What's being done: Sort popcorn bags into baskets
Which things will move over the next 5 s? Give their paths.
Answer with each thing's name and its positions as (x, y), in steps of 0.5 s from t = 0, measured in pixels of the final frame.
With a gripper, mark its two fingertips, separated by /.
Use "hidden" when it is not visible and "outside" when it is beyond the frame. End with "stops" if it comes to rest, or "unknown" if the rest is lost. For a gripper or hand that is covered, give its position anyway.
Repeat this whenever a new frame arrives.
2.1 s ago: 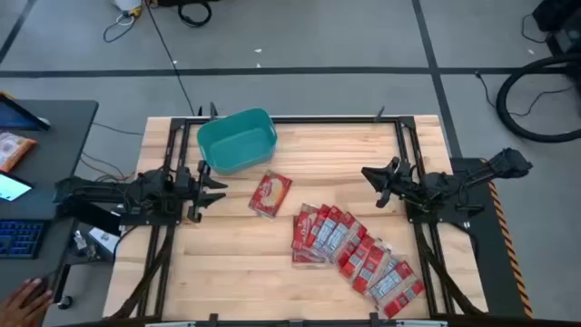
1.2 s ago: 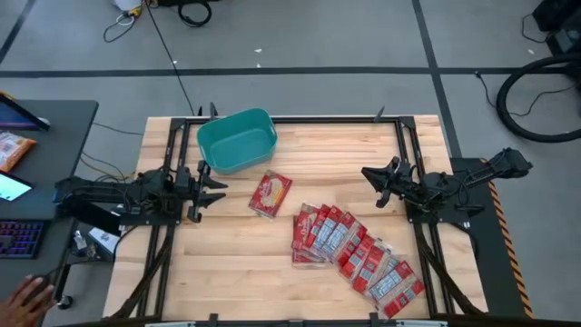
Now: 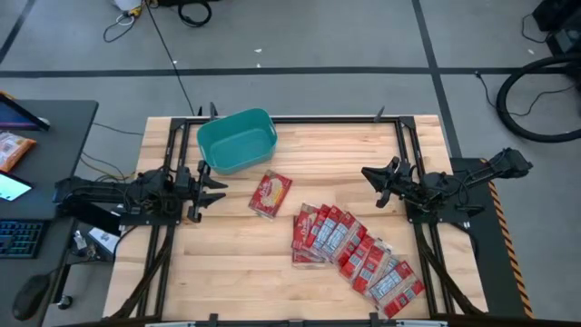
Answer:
robot's left gripper: (228, 186)/(227, 194) (228, 186)/(227, 194) (228, 186)/(227, 194) (228, 186)/(227, 194) (223, 182)/(222, 190) (220, 181)/(219, 188) (220, 181)/(217, 187) (221, 181)/(218, 187) (221, 176)/(218, 182) stops
robot's right gripper: (361, 170)/(362, 168) (361, 170)/(362, 168) (361, 170)/(362, 168) (361, 170)/(362, 168) (361, 170)/(362, 168) (361, 170)/(362, 168) (361, 170)/(362, 168) (361, 171)/(362, 169) (348, 164)/(349, 161) (322, 174)/(323, 172) (315, 189)/(316, 184)

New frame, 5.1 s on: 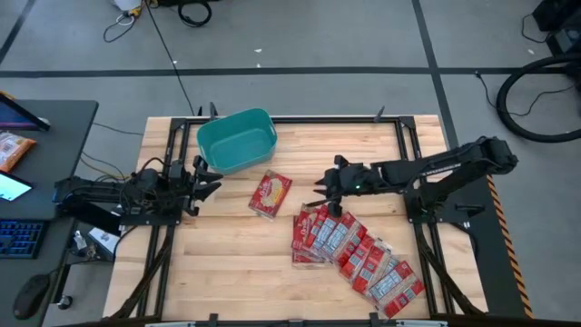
red popcorn bag: (308, 229) (308, 229) (308, 229) (308, 229) (308, 229) (308, 228) (309, 222) (311, 212) (290, 191) (245, 170) (239, 151)
robot's right gripper: (313, 191)/(315, 184) (310, 217)/(309, 205) (303, 233)/(298, 223) (298, 236)/(291, 228) (300, 236)/(294, 229) (304, 230)/(300, 225) (301, 219)/(301, 219) (298, 206)/(298, 206) (279, 188)/(279, 188) (247, 157)/(247, 157) (240, 128)/(240, 128)

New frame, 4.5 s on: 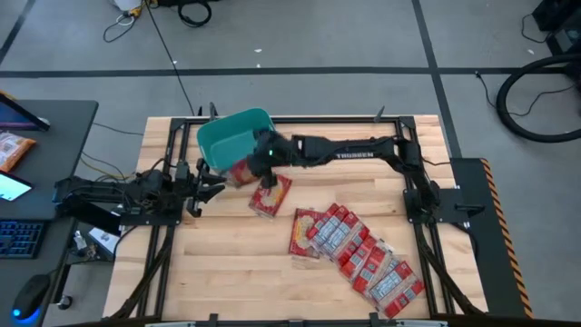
red popcorn bag: (245, 170) (239, 151) (233, 132) (230, 141) (237, 149) (241, 149) stops
robot's left gripper: (227, 179)/(226, 186) (230, 184)/(228, 190) (229, 181)/(228, 187) (228, 179)/(228, 186) (228, 178)/(227, 185) (228, 178)/(227, 185) (228, 178)/(227, 185) (226, 176)/(226, 183) (237, 181)/(237, 188) (250, 195)/(250, 201) (257, 212)/(257, 219)
robot's right gripper: (247, 157)/(247, 157) (240, 128)/(240, 128) (237, 115)/(237, 115) (235, 132)/(235, 132) (238, 139)/(238, 138) (239, 139)/(239, 131) (259, 160)/(258, 152) (277, 189)/(275, 182) (281, 194)/(280, 186) (298, 202)/(296, 193) (322, 220)/(318, 207)

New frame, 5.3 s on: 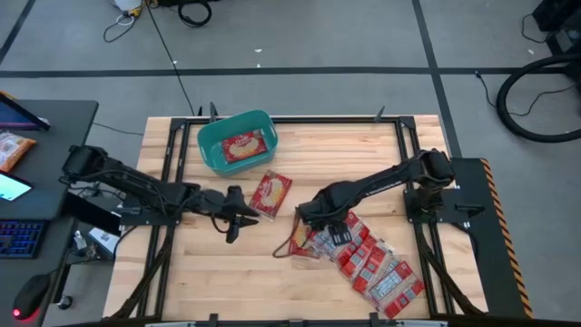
red popcorn bag: (333, 230) (333, 230) (334, 231) (336, 230) (339, 228) (338, 224) (333, 216) (329, 206) (320, 196) (303, 187) (272, 177)
red popcorn bag: (346, 239) (346, 239) (347, 239) (349, 238) (356, 236) (352, 230) (345, 220) stops
robot's left gripper: (259, 216)/(259, 222) (261, 216)/(261, 223) (261, 216)/(260, 223) (261, 216)/(260, 223) (260, 220)/(259, 227) (260, 220)/(259, 227) (261, 220)/(260, 226) (256, 214)/(254, 221) (250, 210)/(248, 217) (243, 201)/(242, 208) (240, 206)/(239, 213)
robot's right gripper: (335, 230)/(332, 219) (341, 245)/(337, 234) (341, 243)/(335, 232) (345, 241)/(339, 230) (352, 234)/(348, 228) (346, 224)/(346, 223) (341, 212)/(341, 212) (334, 200)/(334, 200) (327, 187)/(327, 187) (313, 171)/(313, 171) (281, 166)/(281, 166)

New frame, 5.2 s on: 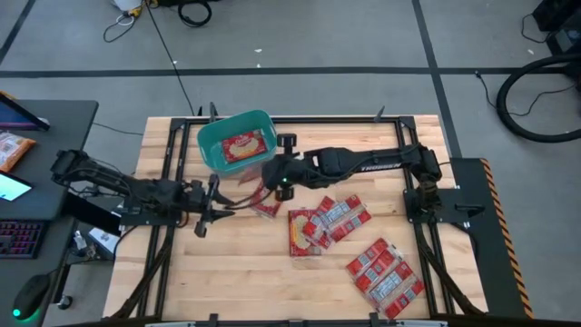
red popcorn bag: (259, 173) (239, 153) (232, 146) (236, 144) (240, 144) (241, 148) stops
robot's left gripper: (237, 205)/(236, 213) (237, 209)/(235, 216) (237, 208)/(235, 215) (237, 207)/(235, 213) (236, 211)/(235, 216) (236, 213)/(235, 218) (235, 214)/(234, 220) (235, 211)/(235, 217) (242, 204)/(243, 209) (246, 198)/(247, 203) (253, 197)/(255, 202)
robot's right gripper: (269, 160)/(269, 160) (250, 138)/(250, 138) (246, 128)/(246, 127) (238, 132)/(238, 132) (249, 121)/(249, 120) (249, 145)/(248, 139) (265, 161)/(263, 154) (280, 191)/(276, 185) (290, 201)/(287, 195) (297, 200)/(294, 194) (288, 202)/(283, 192)

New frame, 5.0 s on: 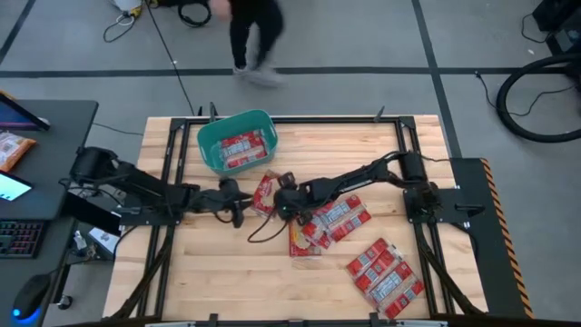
red popcorn bag with yellow logo: (271, 193) (271, 194) (271, 195) (267, 188) (260, 173) (253, 159) (233, 144) (240, 146) stops
robot's left gripper: (253, 197)/(255, 202) (254, 198)/(256, 203) (254, 201)/(257, 206) (256, 206)/(257, 213) (251, 215)/(252, 222) (243, 212)/(243, 220) (240, 223)/(239, 231) (240, 223)/(239, 231) (240, 223)/(239, 231) (236, 209)/(238, 216) (235, 206)/(237, 213)
robot's right gripper: (288, 202)/(283, 192) (287, 200)/(281, 191) (277, 200)/(273, 196) (280, 194)/(279, 192) (282, 171)/(281, 170) (261, 158)/(260, 157) (241, 145)/(240, 143) (245, 148)/(243, 141) (248, 148)/(246, 139) (278, 188)/(276, 179) (299, 233)/(295, 225)

